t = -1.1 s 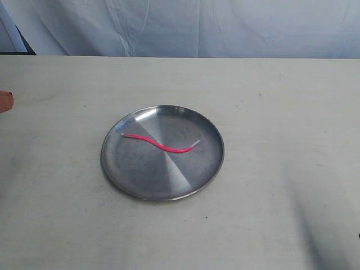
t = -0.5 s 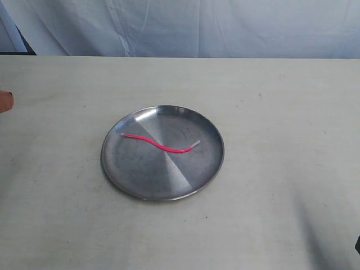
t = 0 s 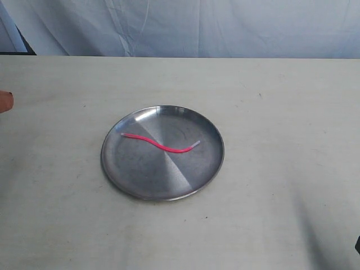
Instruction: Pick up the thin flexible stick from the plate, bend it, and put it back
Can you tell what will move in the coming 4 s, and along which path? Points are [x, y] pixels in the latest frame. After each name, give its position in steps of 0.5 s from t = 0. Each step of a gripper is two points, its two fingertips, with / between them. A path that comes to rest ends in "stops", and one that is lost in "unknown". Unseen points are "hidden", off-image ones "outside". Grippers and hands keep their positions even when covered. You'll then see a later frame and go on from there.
robot's left gripper: [8, 100]/[8, 100] [8, 101]/[8, 101] outside outside outside stops

